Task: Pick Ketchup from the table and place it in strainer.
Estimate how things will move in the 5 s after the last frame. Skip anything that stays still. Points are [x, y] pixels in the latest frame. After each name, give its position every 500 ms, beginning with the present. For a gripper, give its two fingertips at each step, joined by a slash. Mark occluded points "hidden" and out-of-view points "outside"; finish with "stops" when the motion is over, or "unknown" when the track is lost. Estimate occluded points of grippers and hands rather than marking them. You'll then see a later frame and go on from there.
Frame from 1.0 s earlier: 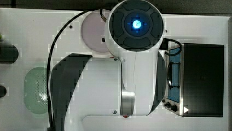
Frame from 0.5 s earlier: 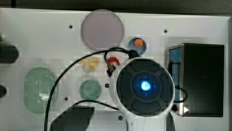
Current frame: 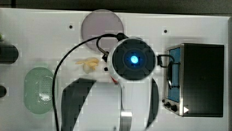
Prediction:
red ketchup bottle: [114, 69] [114, 69] [115, 69] [115, 69] [116, 67] [115, 65] [100, 59] [79, 62] [60, 72] [41, 83] [44, 84]
gripper: [131, 76]/[112, 62] [129, 72]/[111, 69] [126, 67]/[110, 68] [122, 74]/[108, 76] [120, 74]/[110, 76] [121, 74]/[110, 75] [108, 64]/[94, 66] [72, 75]/[58, 76] [41, 86]/[27, 86] [39, 91]/[26, 91] [45, 88]/[27, 85]

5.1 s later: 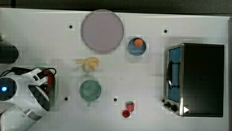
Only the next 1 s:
gripper: [45, 87]/[27, 84] [52, 78]/[33, 71] [81, 73]/[62, 58]

